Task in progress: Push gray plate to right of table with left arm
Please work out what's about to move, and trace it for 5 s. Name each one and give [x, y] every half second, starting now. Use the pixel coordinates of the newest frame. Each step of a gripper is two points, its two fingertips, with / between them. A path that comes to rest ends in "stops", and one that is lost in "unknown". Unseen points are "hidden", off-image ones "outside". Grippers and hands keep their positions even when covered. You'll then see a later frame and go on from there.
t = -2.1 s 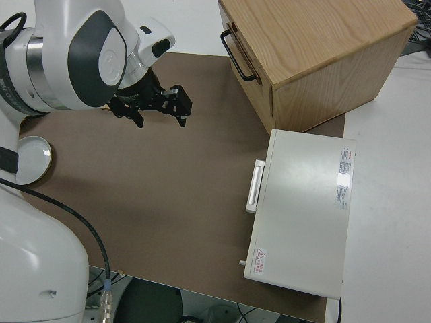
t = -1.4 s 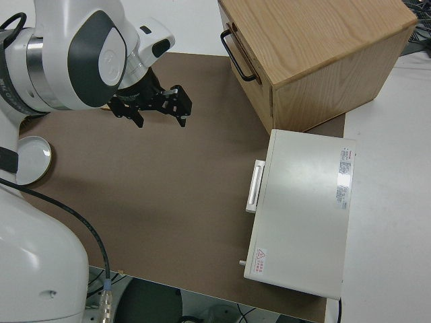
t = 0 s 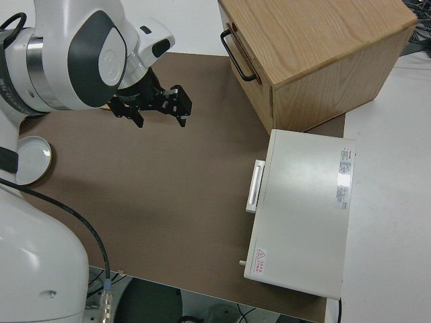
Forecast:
gray plate: [28, 160] [28, 160] [28, 160] [28, 160] [28, 160] [28, 160] [28, 160] [29, 160] [29, 159] [32, 158] [39, 159]
robot's left gripper: outside outside outside outside [6, 135]/outside [16, 150]/outside [19, 158]/outside [19, 159]/[5, 160] [15, 159]/[12, 159] [14, 159]/[13, 159] [18, 159]/[17, 159]

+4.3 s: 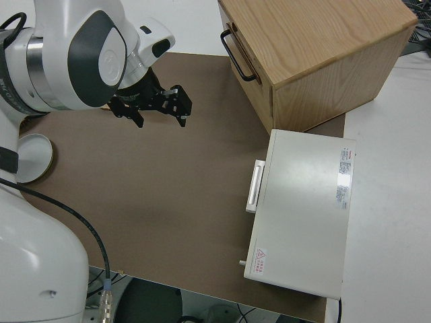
gray plate: [30, 158] [37, 159] [43, 160] [50, 161] [60, 164] [69, 167] [78, 171] [89, 173] [100, 176] [112, 178] [124, 179]
robot's left gripper: [14, 158]/[13, 159] [15, 159]/[14, 159] [25, 160]/[24, 161] [34, 163]/[33, 164] [42, 166]/[41, 166] [53, 170]/[52, 170] [59, 172]/[58, 172] [68, 175]/[67, 175] [80, 176]/[79, 176] [91, 178]/[91, 178] [104, 180]/[103, 180]

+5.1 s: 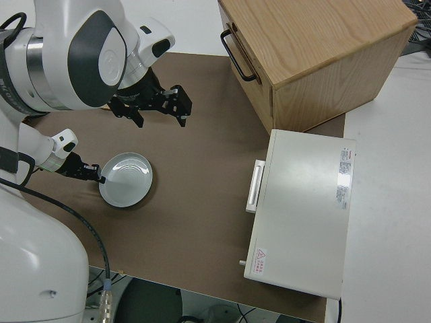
gray plate: [125, 180] [134, 180] [143, 180] [152, 180] stops
robot's left gripper: [105, 180]/[105, 180] [119, 183]/[119, 183] [126, 183]/[125, 183] [130, 183]/[129, 183] [133, 183]/[130, 184] [138, 179]/[126, 184] [134, 174]/[115, 181] [116, 164]/[97, 170] [79, 146]/[58, 150] [32, 126]/[13, 127] outside

